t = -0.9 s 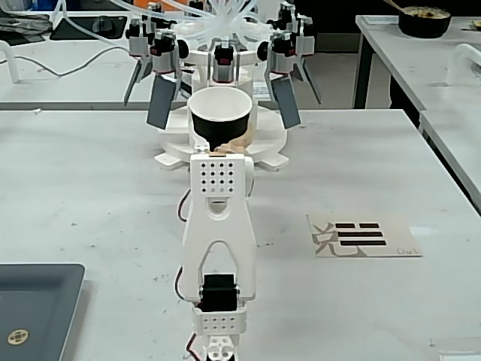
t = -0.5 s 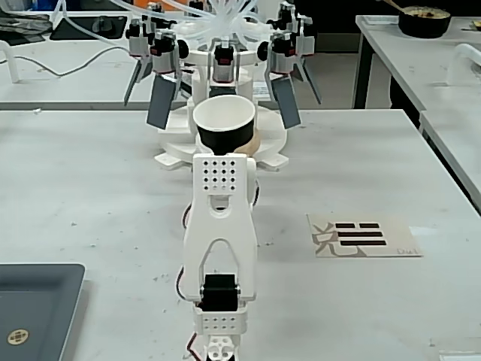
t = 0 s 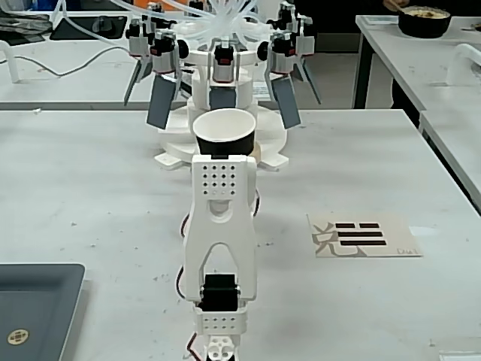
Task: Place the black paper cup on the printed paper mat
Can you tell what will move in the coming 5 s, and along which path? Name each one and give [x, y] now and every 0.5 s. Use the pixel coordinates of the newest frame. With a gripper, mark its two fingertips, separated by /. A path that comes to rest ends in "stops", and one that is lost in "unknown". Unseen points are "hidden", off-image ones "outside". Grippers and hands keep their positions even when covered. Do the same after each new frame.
black paper cup: [224, 151] [226, 162] [227, 174] [268, 177] [308, 181] [346, 174] [354, 180] [364, 192] [363, 197] stops
gripper: [233, 155]/[230, 155] [232, 167]/[229, 167] [234, 180]/[231, 180] [269, 185]/[267, 184] [313, 193]/[311, 193] [350, 181]/[348, 180] [357, 185]/[355, 185] [366, 195]/[364, 195] [367, 201]/[365, 201] [369, 203]/[346, 193] [388, 202]/[349, 185]

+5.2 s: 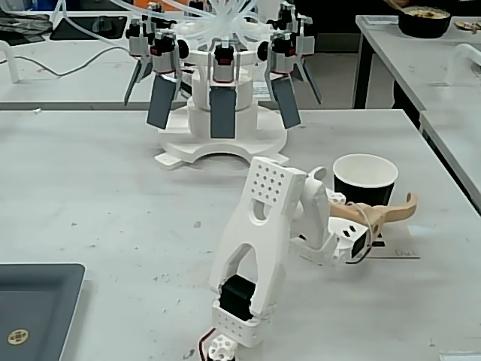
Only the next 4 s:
gripper: [385, 199]/[345, 183] [373, 193]/[336, 178] [341, 173]/[305, 161] [289, 156]/[263, 151] [246, 158]/[225, 156] [238, 148]/[219, 147] [234, 132]/[219, 132] [234, 126]/[225, 125] [234, 127]/[227, 127]

